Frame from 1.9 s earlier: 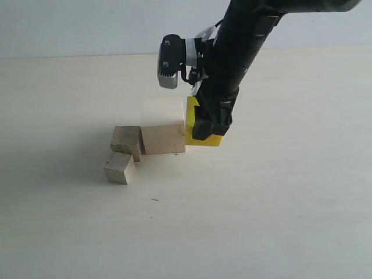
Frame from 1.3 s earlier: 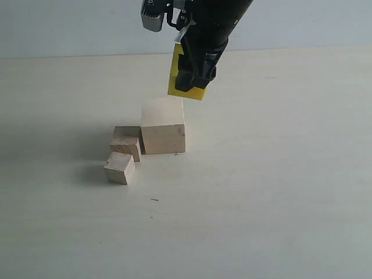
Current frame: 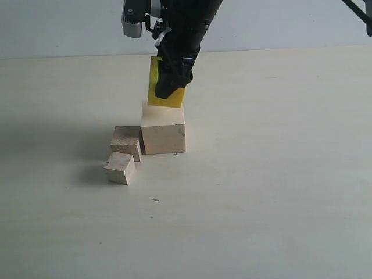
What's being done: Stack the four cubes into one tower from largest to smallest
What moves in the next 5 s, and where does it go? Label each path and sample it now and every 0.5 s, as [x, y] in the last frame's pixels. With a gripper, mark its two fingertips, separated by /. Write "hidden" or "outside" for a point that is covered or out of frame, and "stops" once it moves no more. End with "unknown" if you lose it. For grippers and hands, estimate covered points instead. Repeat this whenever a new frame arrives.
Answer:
yellow cube: [167, 82] [167, 95] [166, 95] [166, 95] [166, 95] [166, 95] [166, 95] [166, 95] [162, 98] stops
robot's right gripper: [158, 97]/[158, 70] [159, 108]/[159, 83] [158, 108]/[158, 83] [157, 108]/[159, 83] [152, 108]/[154, 84] [157, 109]/[157, 84] [157, 109]/[157, 84] [158, 109]/[157, 84] [156, 112]/[155, 81] [155, 109]/[154, 78] [149, 102]/[149, 71]

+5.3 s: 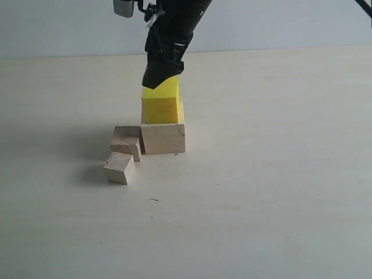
robot's left gripper: outside outside outside outside outside outside outside [7, 48]/[8, 48] [14, 98]/[27, 98] [22, 120]/[69, 111] [58, 146]/[100, 143]
robot's right gripper: [146, 87]/[148, 54] [143, 44]/[151, 32] outside outside outside outside outside outside outside [357, 7]/[358, 7] [356, 16]/[356, 16]

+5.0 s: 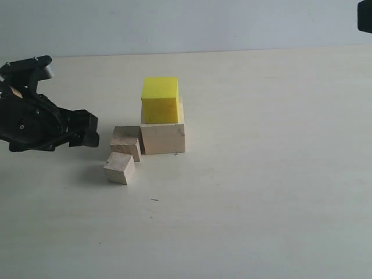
medium wooden cube: [127, 144] [127, 144] [127, 144] [127, 144] [127, 144] [116, 143] [101, 142] stops
robot's left gripper: [58, 146]/[100, 143] [68, 123]/[107, 116] [82, 137]/[116, 132] [86, 139]/[119, 133] [87, 140]/[120, 134] [74, 144]/[108, 140] [26, 153]/[64, 154] [48, 114]/[86, 108] [71, 126]/[105, 115] [82, 136]/[114, 121] [85, 136]/[116, 120]
robot's right gripper: [356, 16]/[356, 16] [356, 16]/[356, 16] [355, 21]/[355, 21] [356, 16]/[356, 16] [356, 17]/[356, 16] [356, 17]/[356, 16] [359, 16]/[359, 15] [360, 8]/[361, 8] stops

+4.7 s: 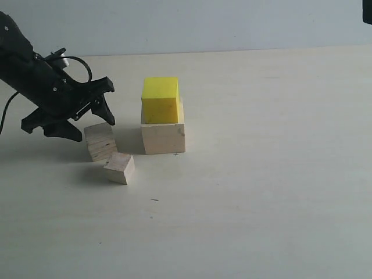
medium wooden cube: [101, 142] [101, 142] [95, 142] [61, 148] [40, 153] [37, 154] [34, 155] [33, 155] [33, 155] [34, 156] [46, 128]
robot's left gripper: [82, 138]/[114, 122] [87, 145]/[119, 129] [82, 146]/[111, 135] [46, 144]/[78, 146] [30, 146]/[59, 155] [21, 149]/[49, 160] [17, 143]/[47, 158] [19, 143]/[50, 157] [16, 145]/[51, 156] [24, 151]/[53, 161] [52, 102]/[79, 109]
robot's right gripper: [361, 8]/[361, 8] [363, 9]/[363, 9] [363, 9]/[363, 9] [363, 9]/[363, 9] [363, 9]/[363, 9] [363, 9]/[363, 9] [363, 9]/[363, 9] [362, 14]/[362, 14] [362, 17]/[362, 17] stops

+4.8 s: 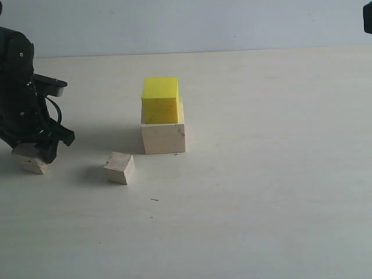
medium wooden cube: [34, 156] [60, 97] [85, 38] [102, 40] [137, 49] [150, 60] [159, 67] [162, 72] [161, 73] [159, 73] [158, 74]
robot's left gripper: [24, 151]/[53, 160] [41, 64]/[61, 63] [93, 21]/[101, 37] [107, 16]/[116, 31] [149, 45]/[156, 60] [156, 56]/[163, 69] [166, 58]/[172, 72] [168, 64]/[174, 78] [166, 65]/[171, 78] [164, 66]/[169, 81] [165, 68]/[169, 83]
robot's right gripper: [361, 18]/[362, 18] [360, 31]/[360, 31] [360, 28]/[360, 28] [360, 28]/[360, 28] [360, 28]/[360, 28] [360, 28]/[360, 28] [360, 28]/[360, 28] stops

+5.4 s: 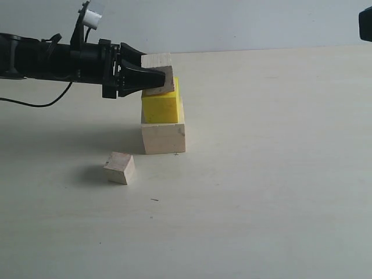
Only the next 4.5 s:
robot's left gripper: [165, 68]/[169, 84] [165, 73]/[169, 91] [165, 71]/[170, 90] [164, 67]/[170, 86] [156, 47]/[163, 67] [138, 12]/[146, 32] [99, 24]/[100, 24] [92, 126]/[100, 126] [93, 136]/[111, 137] [99, 157]/[130, 161]

